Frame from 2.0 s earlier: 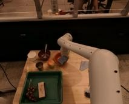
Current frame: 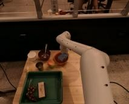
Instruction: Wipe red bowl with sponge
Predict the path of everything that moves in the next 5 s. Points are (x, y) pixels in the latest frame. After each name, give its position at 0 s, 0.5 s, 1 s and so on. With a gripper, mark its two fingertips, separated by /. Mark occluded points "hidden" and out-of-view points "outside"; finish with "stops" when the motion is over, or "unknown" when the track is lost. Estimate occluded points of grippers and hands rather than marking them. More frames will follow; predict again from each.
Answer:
blue sponge: (63, 57) (61, 55) (59, 56) (62, 57) (62, 57) (60, 57) (62, 59) (61, 58) (60, 57) (59, 57) (64, 58)
robot's right gripper: (65, 55)/(64, 55) (63, 53)/(63, 53) (60, 54)/(60, 54) (65, 55)/(64, 55) (64, 54)/(63, 54) (60, 54)/(59, 54) (63, 57)/(63, 57) (65, 55)/(65, 55) (62, 54)/(61, 54) (60, 56)/(60, 55) (66, 56)/(65, 56)

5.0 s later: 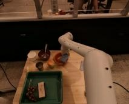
blue sponge: (64, 58) (64, 55) (60, 56) (60, 58) (64, 57) (62, 55) (61, 55) stops
robot's right gripper: (66, 56)/(65, 56) (65, 53)/(64, 53) (60, 54)/(59, 54) (61, 56)/(61, 56) (66, 55)/(65, 55) (64, 54)/(63, 54) (62, 54)/(61, 54) stops

